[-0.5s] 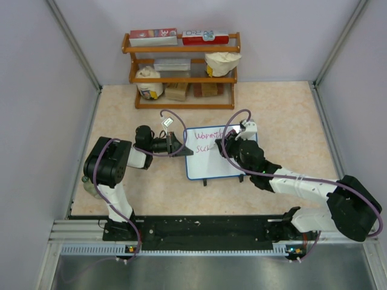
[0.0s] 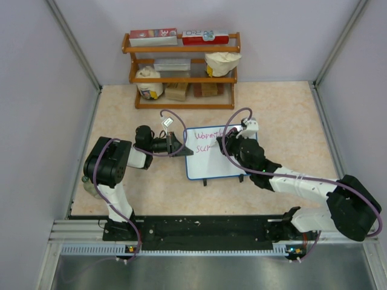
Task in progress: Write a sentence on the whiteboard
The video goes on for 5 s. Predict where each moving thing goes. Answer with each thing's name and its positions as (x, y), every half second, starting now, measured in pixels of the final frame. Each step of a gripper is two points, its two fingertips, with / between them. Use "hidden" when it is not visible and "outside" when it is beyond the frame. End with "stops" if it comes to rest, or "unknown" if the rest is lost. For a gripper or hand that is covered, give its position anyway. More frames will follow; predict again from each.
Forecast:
pink and white marker: (224, 138) (225, 139) (226, 140) (227, 140) (229, 141) (230, 141) (229, 141) (228, 141) (231, 139) (237, 137) (240, 138)
robot's right gripper: (219, 137)/(220, 137) (220, 137)/(221, 137) (221, 138)/(222, 138) (221, 140)/(222, 140) (222, 141)/(223, 141) (225, 140)/(226, 140) (223, 140)/(225, 140) (223, 139)/(224, 139) (223, 139)/(224, 139) (230, 133)/(231, 133) (232, 140)/(233, 140)

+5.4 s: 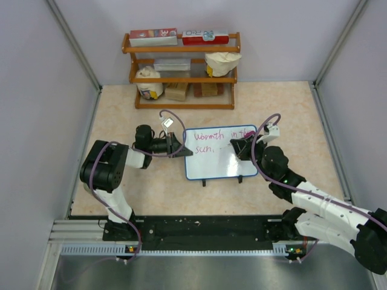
pink and white marker: (241, 139) (243, 141) (243, 148) (244, 163) (244, 177) (244, 188) (238, 188) stops
robot's left gripper: (192, 153)/(193, 153) (186, 151)/(190, 152) (178, 149)/(186, 150) (166, 146)/(179, 147) (164, 146)/(177, 147) (165, 148)/(178, 149) (165, 149)/(178, 149) (165, 149)/(178, 149) (165, 149)/(178, 149) (163, 148)/(176, 148) (157, 143)/(172, 143)
robot's right gripper: (232, 139)/(234, 140) (234, 141)/(235, 141) (234, 144)/(236, 144) (239, 155)/(241, 156) (239, 179)/(240, 179) (241, 191)/(241, 192) (239, 192)/(244, 196) (235, 186)/(246, 196) (236, 186)/(248, 195) (242, 170)/(258, 175) (254, 159)/(276, 161)

